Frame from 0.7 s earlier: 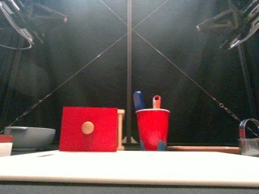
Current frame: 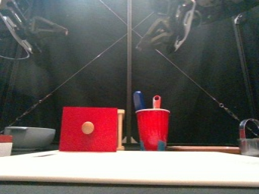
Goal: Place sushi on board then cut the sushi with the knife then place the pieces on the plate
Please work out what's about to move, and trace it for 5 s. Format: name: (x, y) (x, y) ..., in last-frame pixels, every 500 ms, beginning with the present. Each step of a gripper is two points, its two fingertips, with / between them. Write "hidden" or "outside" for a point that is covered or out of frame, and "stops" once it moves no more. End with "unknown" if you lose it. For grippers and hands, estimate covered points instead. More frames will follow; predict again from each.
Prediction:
dark green toy sushi roll: hidden hidden hidden hidden hidden hidden hidden (87, 124) (100, 120) (120, 114) (140, 108)
robot's left gripper: (59, 38)/(59, 38) (58, 44)/(58, 44) (57, 46)/(56, 46) (57, 46)/(56, 46) (56, 47)/(56, 47) (56, 48)/(56, 47) (55, 49)/(55, 49) (55, 50)/(55, 50) (55, 51)/(55, 51) (57, 53)/(56, 53) (63, 53)/(63, 53)
robot's right gripper: (142, 48)/(142, 48) (110, 70)/(114, 83) (95, 87)/(105, 98) (94, 97)/(106, 106) (88, 98)/(103, 107) (87, 101)/(104, 109) (88, 107)/(103, 113) (84, 102)/(98, 108) (93, 74)/(105, 81) (132, 61)/(137, 66) (147, 85)/(144, 83)

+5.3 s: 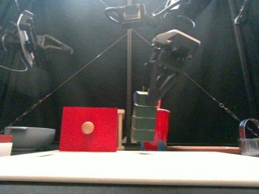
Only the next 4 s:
dark green toy sushi roll: (144, 117) (148, 128) (155, 124) (153, 122) (151, 120) (150, 121) (152, 129) stops
robot's left gripper: (64, 55)/(64, 55) (64, 55)/(64, 55) (64, 55)/(64, 55) (62, 60)/(62, 60) (62, 60)/(62, 60) (61, 62)/(61, 62) (60, 63)/(60, 63) (59, 66)/(59, 66) (59, 66)/(59, 66)
robot's right gripper: (148, 96)/(142, 92) (145, 101)/(139, 96) (155, 95)/(145, 93) (147, 97)/(139, 93) (141, 83)/(135, 80) (144, 90)/(140, 82) (142, 83)/(139, 79) (148, 65)/(151, 76) (154, 36)/(151, 57)

